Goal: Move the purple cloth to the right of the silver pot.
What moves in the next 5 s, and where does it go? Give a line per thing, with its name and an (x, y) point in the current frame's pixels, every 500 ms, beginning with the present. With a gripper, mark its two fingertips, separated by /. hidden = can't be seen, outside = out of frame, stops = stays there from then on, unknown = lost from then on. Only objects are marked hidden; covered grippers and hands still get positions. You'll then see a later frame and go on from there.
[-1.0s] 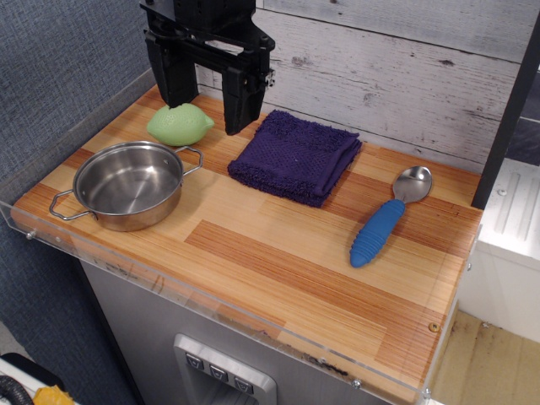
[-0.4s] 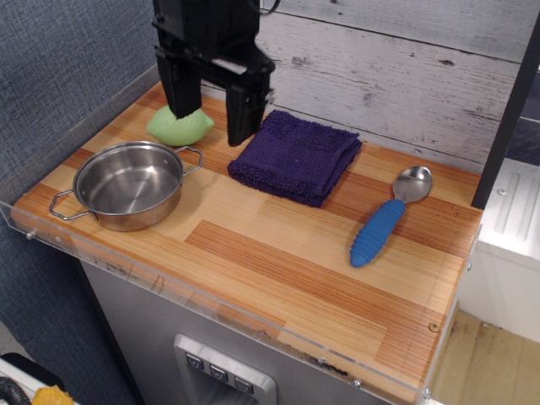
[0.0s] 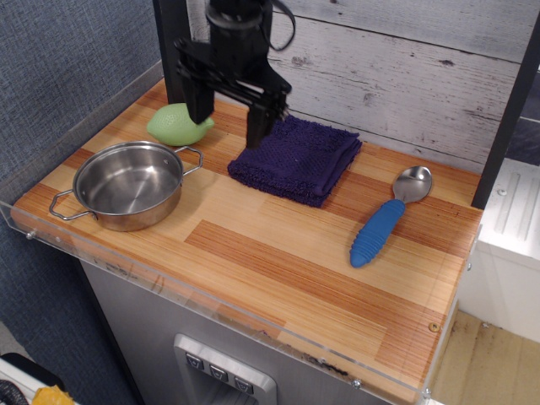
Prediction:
purple cloth: (295, 158) (295, 158) (295, 158) (295, 158) (296, 157) (292, 193) (273, 232) (259, 252) (242, 253) stops
black robot gripper: (198, 123)/(252, 148) (236, 132)/(290, 150) (264, 143)/(316, 158) (273, 155)/(323, 170) (273, 155)/(323, 170) (267, 188)/(318, 207) (246, 224)/(298, 247) (231, 242)/(284, 269) (208, 247)/(265, 270) (220, 166)/(283, 186) (213, 144)/(277, 163)

